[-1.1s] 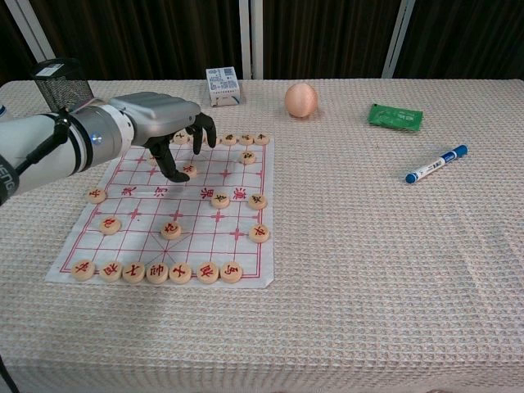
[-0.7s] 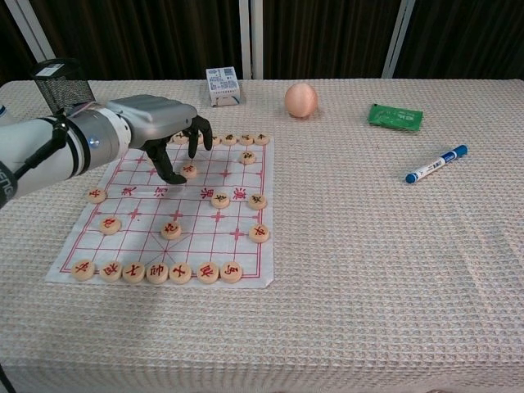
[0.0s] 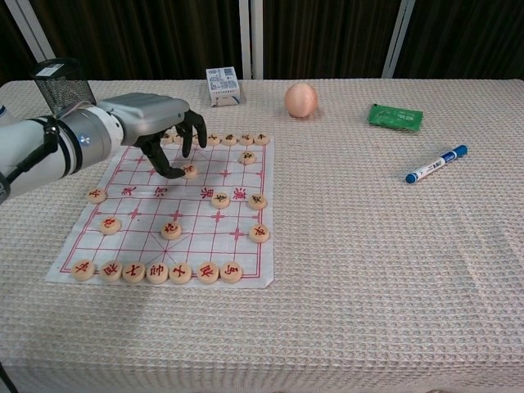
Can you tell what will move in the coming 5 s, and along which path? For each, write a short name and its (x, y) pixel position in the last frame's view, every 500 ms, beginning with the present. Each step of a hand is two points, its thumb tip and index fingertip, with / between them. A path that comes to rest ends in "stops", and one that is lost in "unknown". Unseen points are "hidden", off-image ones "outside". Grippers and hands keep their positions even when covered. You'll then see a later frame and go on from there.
round wooden chess piece with red character: (189, 171) (189, 171) (189, 171) (189, 171) (190, 169) (190, 157) (189, 153) (189, 156) (192, 159) stops
five-fingered robot hand: (183, 173)/(185, 156) (183, 177)/(186, 160) (186, 177)/(187, 161) (187, 179)/(187, 163) (191, 177)/(187, 161) (192, 165)/(186, 151) (191, 160)/(185, 147) (191, 163)/(185, 150) (191, 160)/(192, 147) (169, 133)/(162, 110) (72, 71)/(29, 15)

